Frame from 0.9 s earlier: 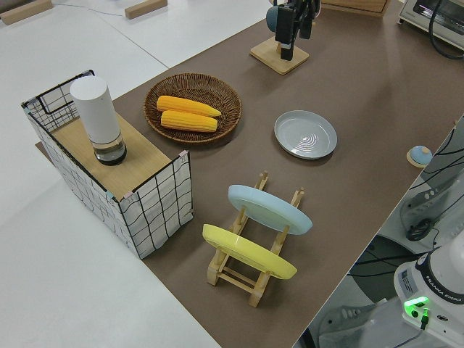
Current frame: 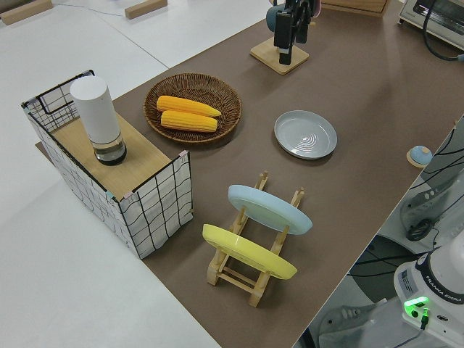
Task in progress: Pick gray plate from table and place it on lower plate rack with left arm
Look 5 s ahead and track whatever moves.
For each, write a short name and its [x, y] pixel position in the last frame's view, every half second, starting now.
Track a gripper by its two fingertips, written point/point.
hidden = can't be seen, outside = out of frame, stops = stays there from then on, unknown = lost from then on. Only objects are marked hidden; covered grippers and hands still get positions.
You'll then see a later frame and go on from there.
robot's left gripper: [300, 44]/[286, 63] [297, 56]/[283, 76] [296, 90]/[283, 110] [296, 126]/[284, 146] [306, 141]/[296, 160] [305, 146]/[296, 166] [302, 151]/[296, 165] [299, 157]/[298, 158] [299, 156]/[299, 156] [298, 152]/[298, 152] [293, 147]/[293, 147]

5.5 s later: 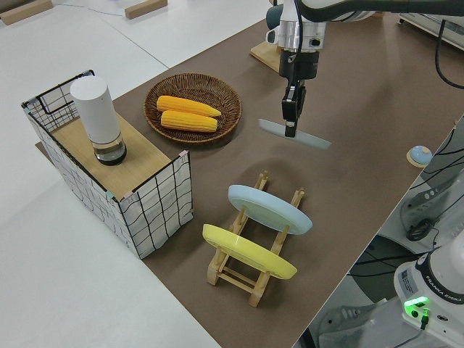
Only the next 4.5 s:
gray plate: [295, 135] [290, 144] [289, 155] [292, 168] [291, 175] [287, 177] stops
robot's left gripper: [291, 136]/[291, 136] [283, 140]/[283, 140] [284, 145]/[284, 145] [283, 155]/[283, 155] [288, 164]/[288, 164] [287, 163]/[282, 160] [298, 135]/[292, 136] [306, 95]/[300, 109] [296, 42]/[289, 65] [304, 27]/[285, 49]

